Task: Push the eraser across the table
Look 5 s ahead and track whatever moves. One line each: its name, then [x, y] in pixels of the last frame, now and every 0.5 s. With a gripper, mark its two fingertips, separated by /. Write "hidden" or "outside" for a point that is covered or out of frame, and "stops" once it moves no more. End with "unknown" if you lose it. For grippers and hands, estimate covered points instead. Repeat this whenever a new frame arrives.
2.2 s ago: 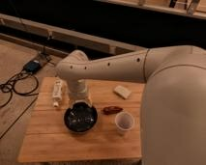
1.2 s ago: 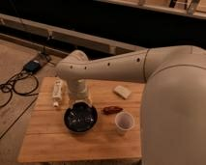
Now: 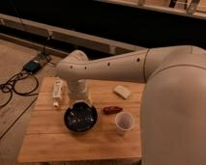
robot's right gripper: [73, 109]/[93, 106] [73, 109]/[93, 106] [73, 109]/[93, 106] [73, 109]/[93, 106] [72, 108]/[92, 106] [68, 102]/[86, 100] [68, 95]/[84, 92] [66, 89]/[81, 86] [63, 86]/[77, 82] [59, 84]/[74, 81] [58, 85]/[73, 83]

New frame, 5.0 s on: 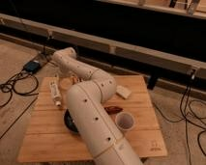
dark rectangular bar with label: [77, 85] [79, 85] [83, 85] [89, 85] [94, 85] [100, 84] [105, 85] [111, 85] [116, 86] [121, 87] [126, 88]
robot's right gripper: [58, 85]/[73, 83] [60, 86]/[74, 83] [66, 86]/[80, 83] [73, 85]/[87, 84] [80, 84]/[93, 84] [86, 83]/[99, 83] [91, 82]/[104, 84] [97, 82]/[110, 85] [103, 81]/[116, 85] [108, 81]/[121, 86] [114, 82]/[127, 87]

